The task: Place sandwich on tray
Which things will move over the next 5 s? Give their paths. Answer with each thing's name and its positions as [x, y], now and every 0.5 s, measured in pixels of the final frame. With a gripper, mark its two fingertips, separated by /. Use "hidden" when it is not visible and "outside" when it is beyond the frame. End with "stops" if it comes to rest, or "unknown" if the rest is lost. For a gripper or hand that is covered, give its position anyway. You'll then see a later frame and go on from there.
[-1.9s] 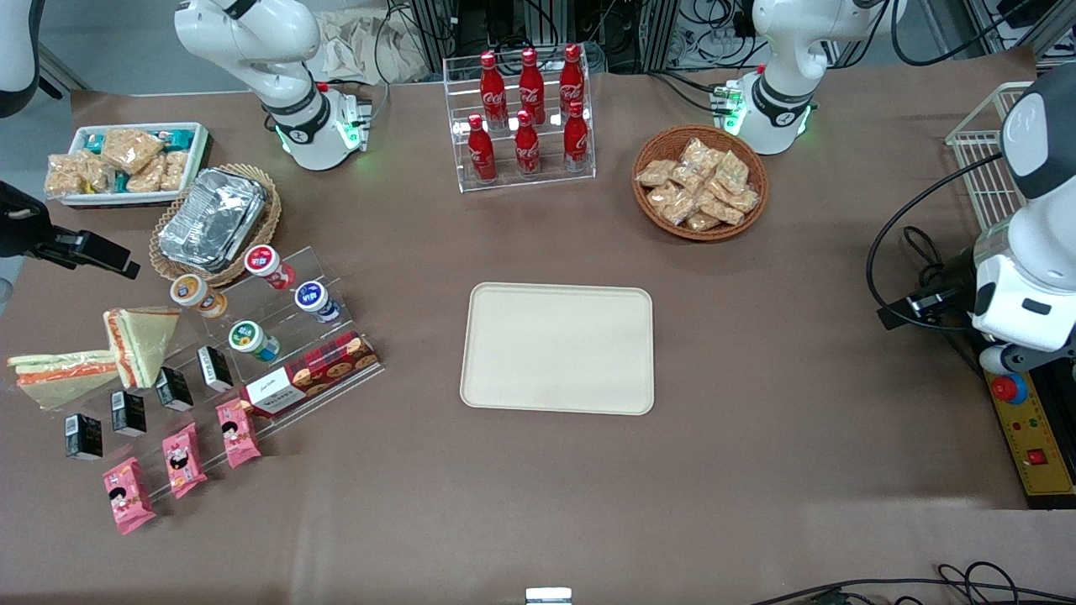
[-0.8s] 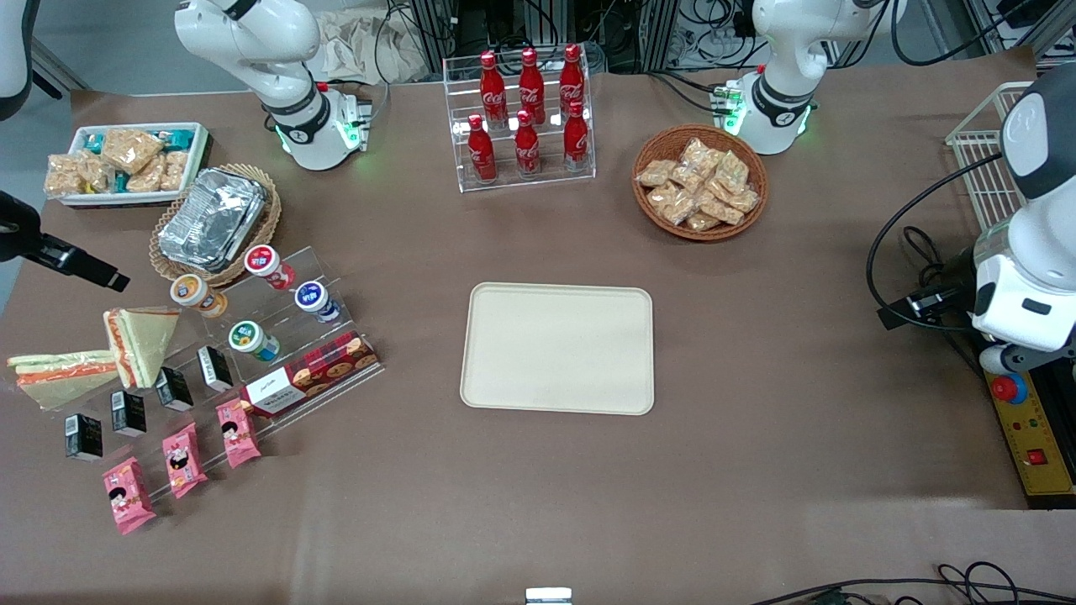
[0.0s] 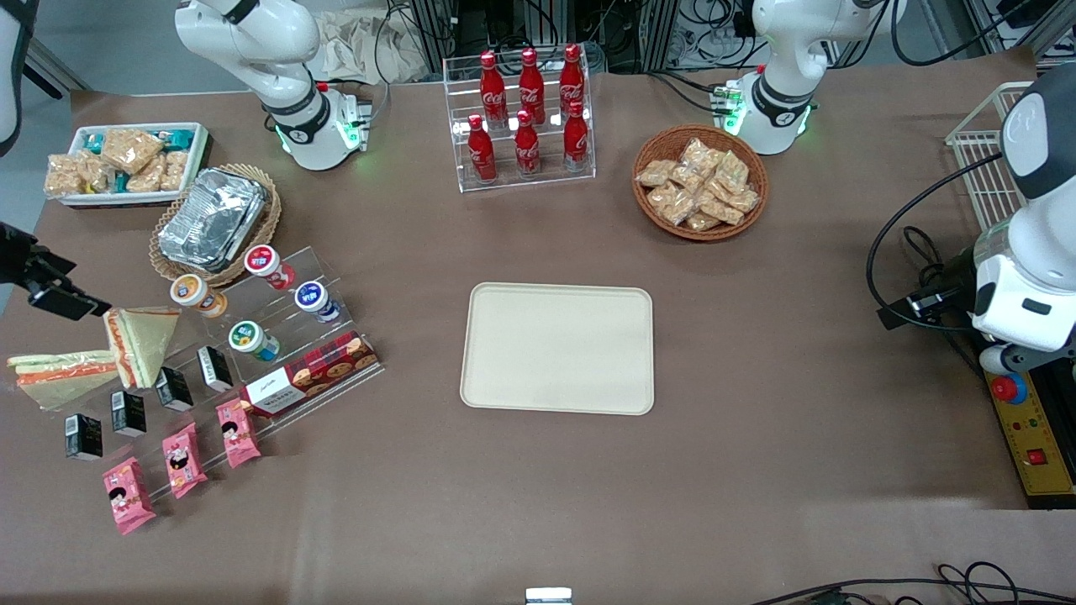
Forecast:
gripper: [74, 272]/[105, 311] [38, 282]/[55, 329] [14, 294]/[12, 347] [14, 313]/[3, 366] [21, 331]/[3, 382] [27, 342]/[9, 393] [45, 349]/[31, 398] [55, 353]/[42, 402] [67, 358]/[57, 404] [72, 368]/[65, 400] [64, 374]/[61, 393]

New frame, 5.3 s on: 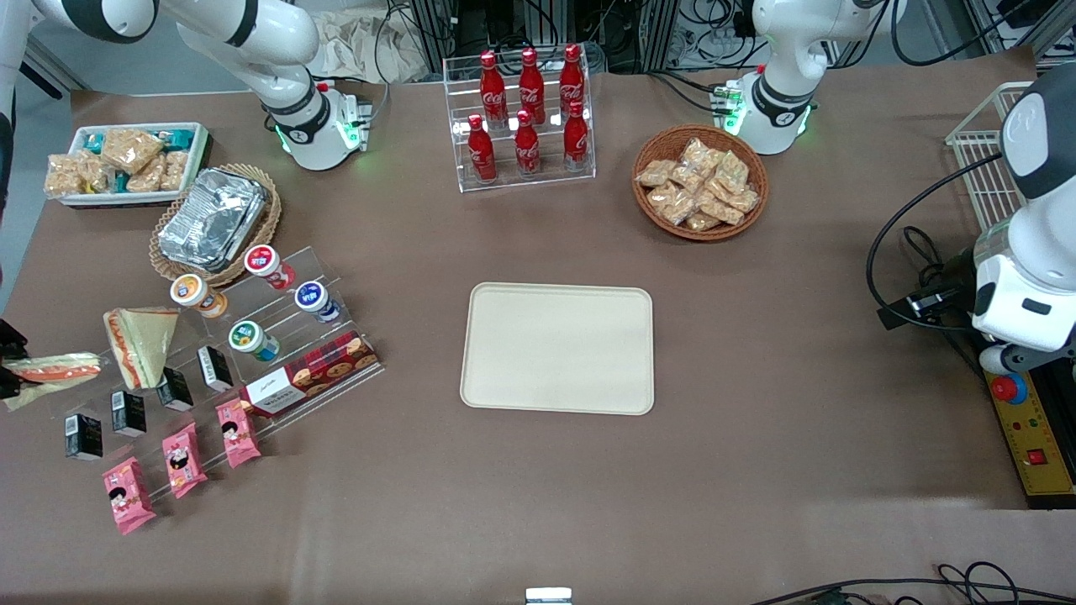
wrapped triangular sandwich: [45, 375] [19, 353] [42, 356] [117, 355] [213, 355] [294, 368] [365, 383] [437, 383] [504, 383] [549, 384] [558, 385]
gripper: [38, 370]/[36, 385] outside [31, 352]/[35, 366] [110, 350]/[123, 360] [219, 348]/[235, 353] [291, 354]/[308, 356] [354, 369]/[371, 366] [438, 375]/[452, 368] [512, 383]/[521, 373] [541, 392]/[545, 381] [554, 391]/[556, 380]

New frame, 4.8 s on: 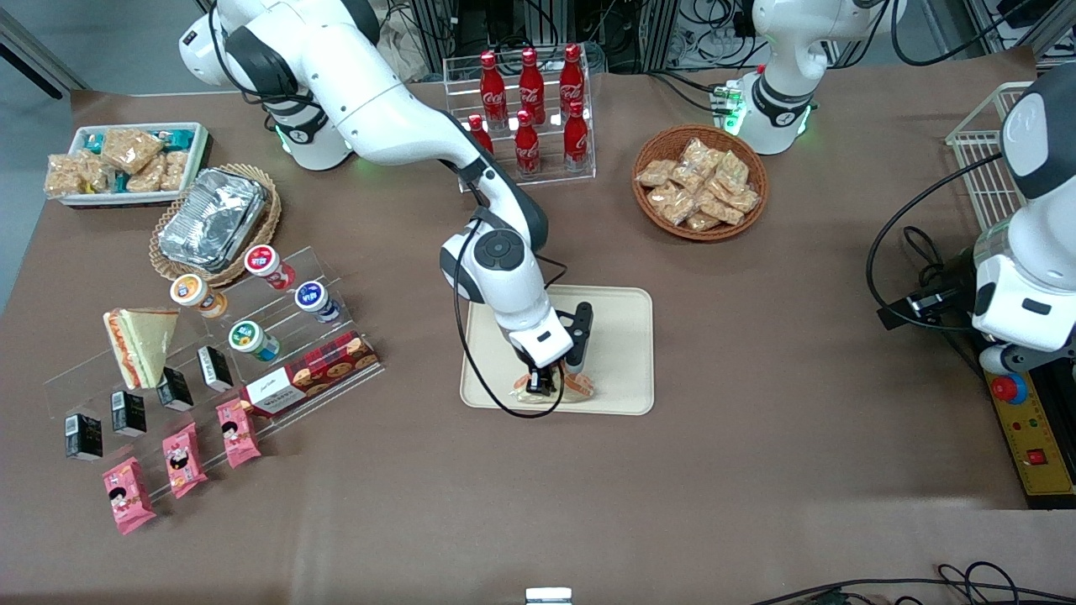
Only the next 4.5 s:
gripper: [552, 392]/[554, 382] [555, 388]/[558, 378] [552, 384]/[555, 373] [545, 394]/[556, 360] [540, 382]/[553, 342] [513, 341]/[539, 299] [385, 343]/[432, 310] [176, 362]/[239, 343] [30, 317]/[98, 311] [16, 287]/[83, 283]

